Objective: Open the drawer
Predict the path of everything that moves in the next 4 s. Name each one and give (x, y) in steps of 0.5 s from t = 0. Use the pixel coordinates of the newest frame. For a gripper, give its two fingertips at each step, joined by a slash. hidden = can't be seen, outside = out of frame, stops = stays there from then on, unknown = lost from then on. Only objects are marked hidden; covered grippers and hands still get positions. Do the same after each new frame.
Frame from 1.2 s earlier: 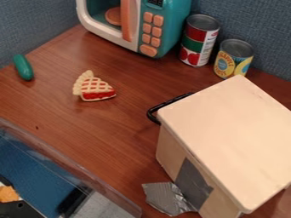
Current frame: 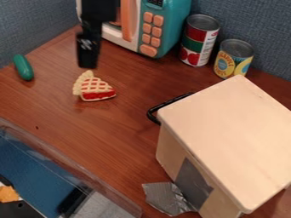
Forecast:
wooden drawer with red front: (211, 139) (211, 139) (211, 139) (211, 139) (211, 139) (196, 124) (176, 103) (173, 100) (172, 100)
black robot gripper: (87, 67)/(85, 54) (136, 89)/(129, 72) (166, 107)/(151, 87) (175, 111)/(158, 92) (177, 116)/(164, 99) (161, 102)/(150, 87) (139, 81)/(131, 68) (135, 77)/(126, 65) (133, 35)/(129, 22)

